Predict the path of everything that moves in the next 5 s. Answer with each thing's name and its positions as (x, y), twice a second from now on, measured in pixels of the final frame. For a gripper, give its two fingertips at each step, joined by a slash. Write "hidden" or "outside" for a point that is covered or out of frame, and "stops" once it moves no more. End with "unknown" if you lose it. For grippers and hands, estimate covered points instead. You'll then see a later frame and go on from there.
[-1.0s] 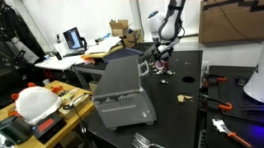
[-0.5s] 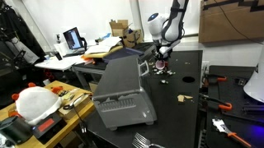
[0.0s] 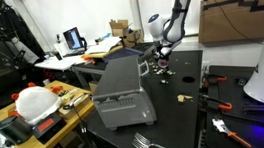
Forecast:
red plastic cup: (163, 63) (164, 62) (164, 60) (160, 58) (156, 57) (154, 57) (153, 57) (154, 58) (154, 59) stops
gripper: (167, 60)/(166, 61) (168, 60)/(167, 60) (168, 59)/(168, 59) (164, 54)/(164, 54) (159, 55)/(158, 55) (155, 56)/(155, 56) (156, 54)/(155, 54) (157, 55)/(156, 55) (158, 56)/(156, 55) (160, 56)/(154, 54) (160, 51)/(151, 49)

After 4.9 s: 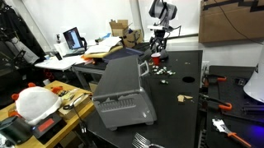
gripper: (160, 52)/(151, 50) (162, 46)/(152, 45) (168, 43)/(156, 43) (176, 39)/(162, 42) (180, 36)/(166, 40) (181, 33)/(167, 37) (183, 31)/(171, 37) (182, 30)/(171, 37) (182, 31)/(171, 37) (175, 31)/(166, 37) (165, 29)/(158, 35)

